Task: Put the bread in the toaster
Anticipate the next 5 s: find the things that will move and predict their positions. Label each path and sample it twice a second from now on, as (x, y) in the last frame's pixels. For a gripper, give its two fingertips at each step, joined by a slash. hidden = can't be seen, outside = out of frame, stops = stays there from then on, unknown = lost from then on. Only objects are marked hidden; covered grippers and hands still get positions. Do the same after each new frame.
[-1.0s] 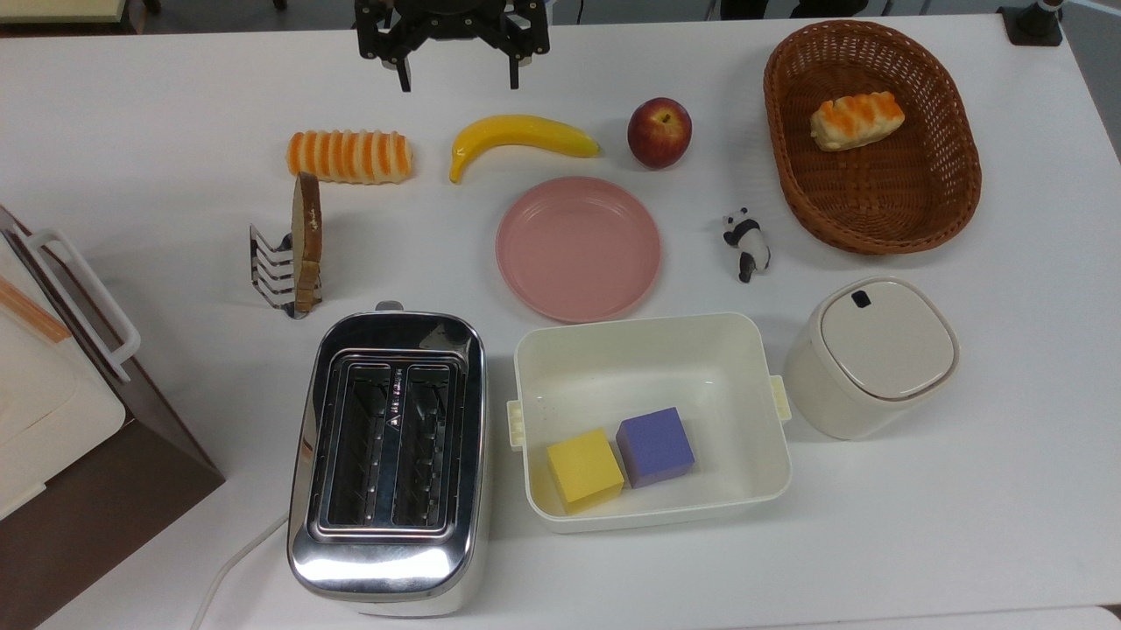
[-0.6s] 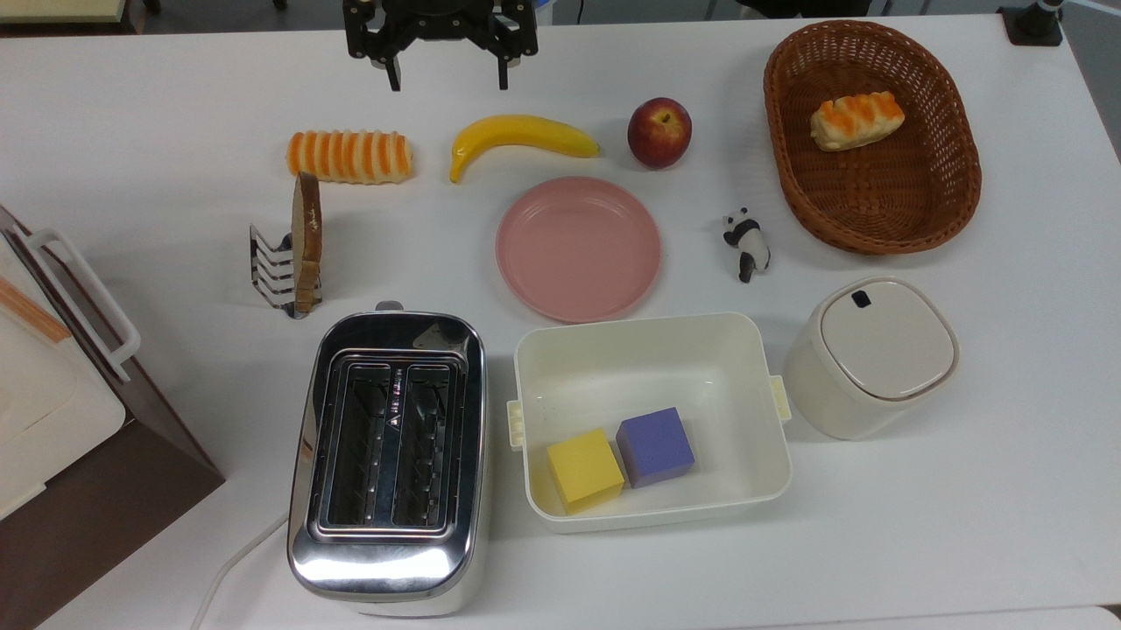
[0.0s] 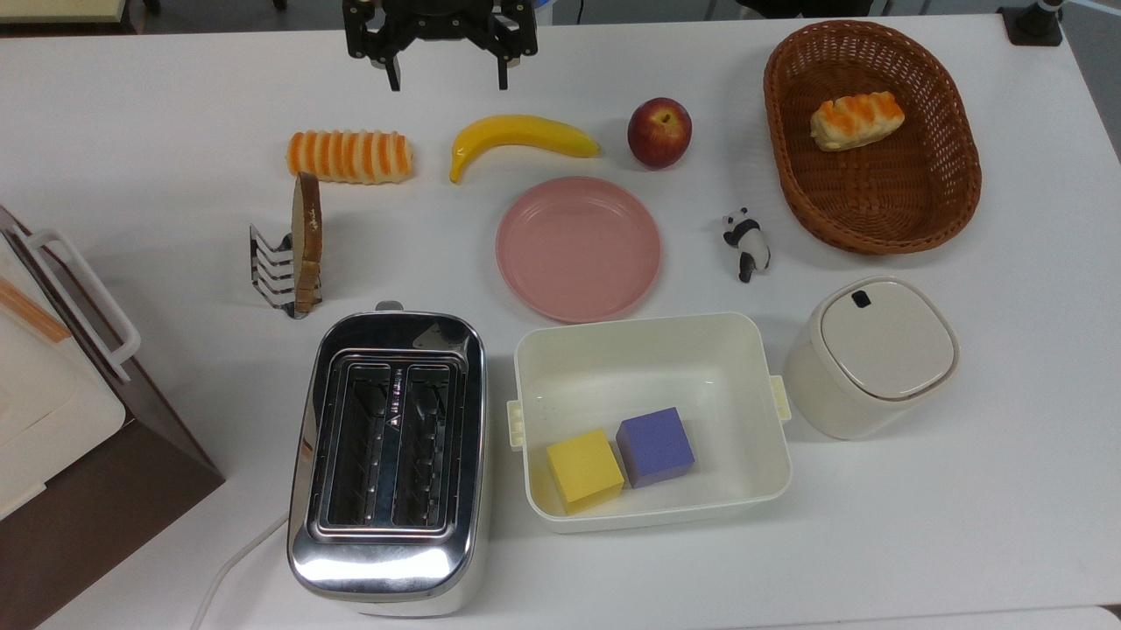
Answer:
slice of bread: (306, 245) (306, 245) (306, 245) (306, 245) (306, 245) (306, 245) (306, 245) (306, 245) (276, 242) (237, 246) (234, 315)
gripper: (402, 83)/(500, 82) (402, 83)/(500, 82) (402, 83)/(500, 82) (402, 84)/(501, 83) (405, 105)/(501, 104) (316, 101)/(415, 102) (276, 180)/(367, 180) (287, 215)/(354, 213) (258, 201)/(269, 201) (227, 187)/(238, 187) (228, 242)/(240, 244)

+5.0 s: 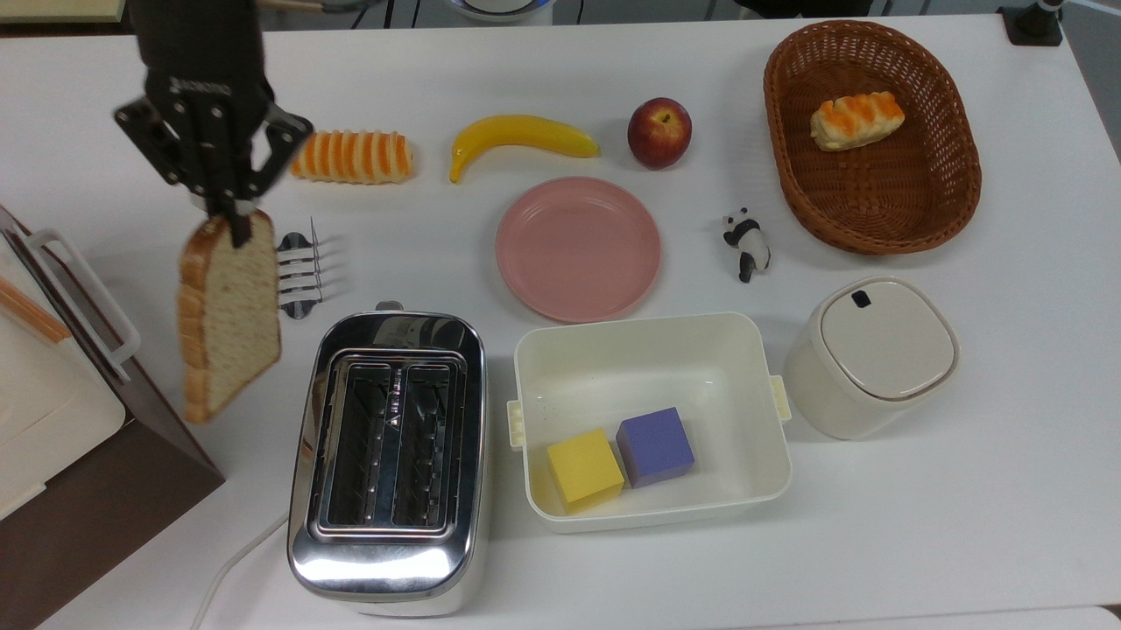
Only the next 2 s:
slice of bread: (229, 313) (333, 356) (362, 388) (359, 439) (359, 439)
gripper: (225, 240)/(236, 242) (335, 291)/(345, 293) (359, 320)/(384, 323) (315, 307)/(418, 324) (380, 154)/(479, 164)

